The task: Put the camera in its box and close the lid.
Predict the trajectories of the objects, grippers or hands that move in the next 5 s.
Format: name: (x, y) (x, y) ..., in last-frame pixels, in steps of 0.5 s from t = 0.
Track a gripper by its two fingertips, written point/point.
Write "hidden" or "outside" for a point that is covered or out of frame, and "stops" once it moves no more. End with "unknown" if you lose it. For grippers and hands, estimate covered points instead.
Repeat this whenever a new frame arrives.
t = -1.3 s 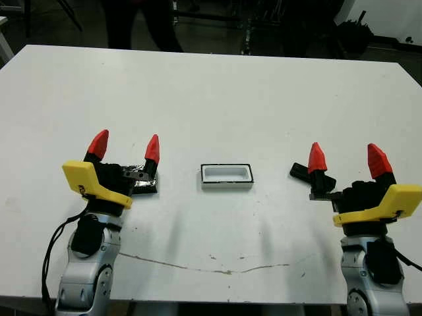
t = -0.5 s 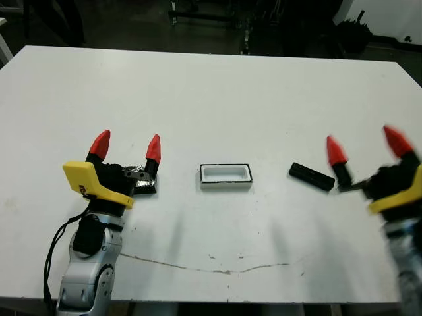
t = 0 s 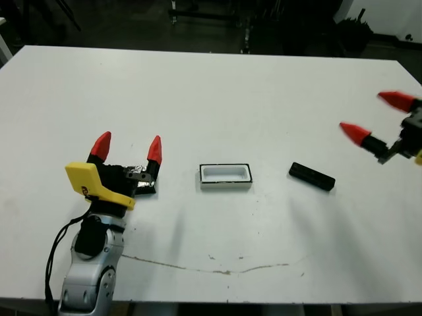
small black camera: (313, 176) (313, 176) (313, 176) (313, 176) (313, 176) (313, 176) (312, 177) (311, 178) (298, 169) (268, 146) (254, 150)
right gripper: (340, 124)/(378, 94) (332, 144)/(360, 113) (323, 165)/(341, 133) (315, 182)/(324, 149) (310, 188)/(317, 156) (308, 190)/(316, 163) (307, 190)/(314, 169) (307, 188)/(312, 172) (296, 177)/(299, 164) (269, 154)/(269, 140) (256, 158)/(254, 143)

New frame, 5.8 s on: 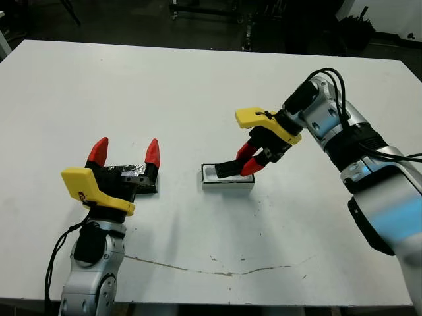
small black camera: (237, 167) (237, 164) (240, 166) (243, 168) (242, 170) (237, 171) (231, 171) (226, 171) stops
left gripper: (107, 138)/(155, 139) (108, 139)/(156, 140) (108, 140)/(156, 142) (108, 142)/(156, 143) (110, 144)/(158, 145) (111, 148)/(159, 148) (111, 150)/(159, 150) stops
right gripper: (241, 174)/(236, 159) (239, 172)/(236, 157) (242, 174)/(239, 159) (245, 176)/(242, 161) (245, 177)/(241, 163) (240, 178)/(236, 163) (234, 178)/(230, 163) (229, 178)/(224, 163) (230, 179)/(224, 160) (242, 165)/(238, 135) (245, 152)/(245, 125)

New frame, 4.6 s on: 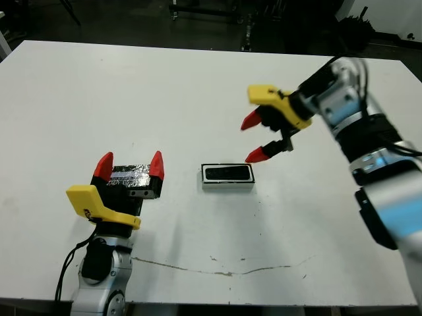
left gripper: (111, 153)/(159, 151) (111, 152)/(159, 150) (111, 151)/(159, 150) (111, 150)/(159, 149) (111, 151)/(158, 149) (110, 151)/(157, 150) (109, 146)/(153, 150) (109, 124)/(138, 151) (110, 102)/(122, 151) (127, 121)/(123, 172) (141, 143)/(136, 188)
right gripper: (245, 161)/(241, 129) (245, 149)/(246, 124) (245, 137)/(250, 120) (244, 131)/(251, 122) (241, 152)/(243, 150) (244, 170)/(246, 167) (255, 168)/(258, 166) (283, 155)/(286, 152) (311, 142)/(314, 138) (322, 136)/(326, 133) (323, 136)/(326, 133)

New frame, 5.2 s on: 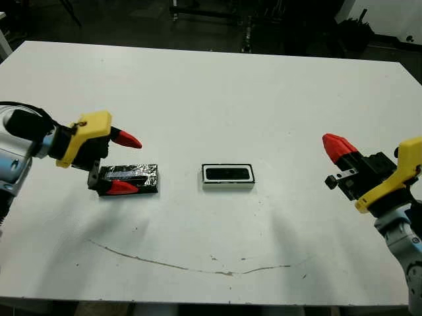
glossy black box lid: (127, 180) (127, 180) (127, 180) (127, 180) (126, 186) (134, 172) (159, 173) (184, 174) (198, 173) (193, 166) (192, 164)
left gripper: (142, 147)/(138, 190) (138, 157)/(131, 198) (132, 161)/(126, 201) (127, 165)/(125, 206) (125, 172)/(123, 201) (129, 158)/(136, 186) (153, 159)/(160, 188) (178, 161)/(183, 190) (192, 160)/(196, 189) (187, 154)/(193, 181) (186, 153)/(192, 179)
right gripper: (323, 137)/(326, 134) (324, 140)/(327, 137) (323, 140)/(326, 137) (324, 140)/(327, 138) (324, 140)/(328, 136) (324, 139)/(328, 136) (322, 140)/(325, 137) (320, 140)/(323, 138) (318, 141)/(322, 138) stops

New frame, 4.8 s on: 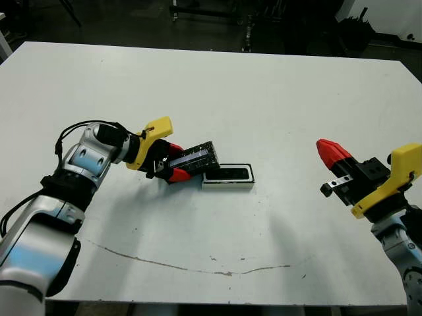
glossy black box lid: (190, 163) (194, 166) (199, 170) (204, 173) (210, 174) (221, 174) (234, 174) (235, 175) (232, 175) (229, 176) (228, 176)
left gripper: (184, 151)/(191, 177) (189, 154)/(195, 181) (193, 158)/(199, 185) (198, 160)/(203, 188) (205, 160)/(209, 190) (217, 161)/(221, 190) (230, 161)/(234, 190) (237, 160)/(243, 190) (246, 157)/(257, 188) (256, 154)/(272, 187) (260, 152)/(281, 181)

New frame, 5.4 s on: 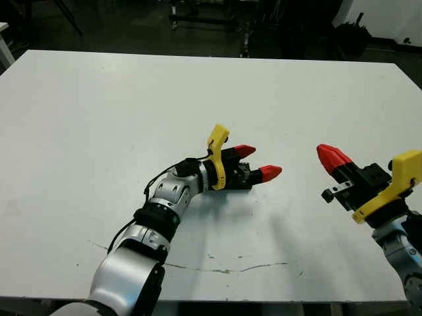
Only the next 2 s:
left gripper: (256, 149)/(282, 169) (234, 151)/(258, 171) (151, 69)/(186, 77) (120, 102)/(144, 109) (132, 131)/(138, 134)
right gripper: (317, 147)/(321, 144) (317, 147)/(321, 144) (322, 142)/(326, 140) (344, 125)/(349, 124) (347, 128)/(351, 127)

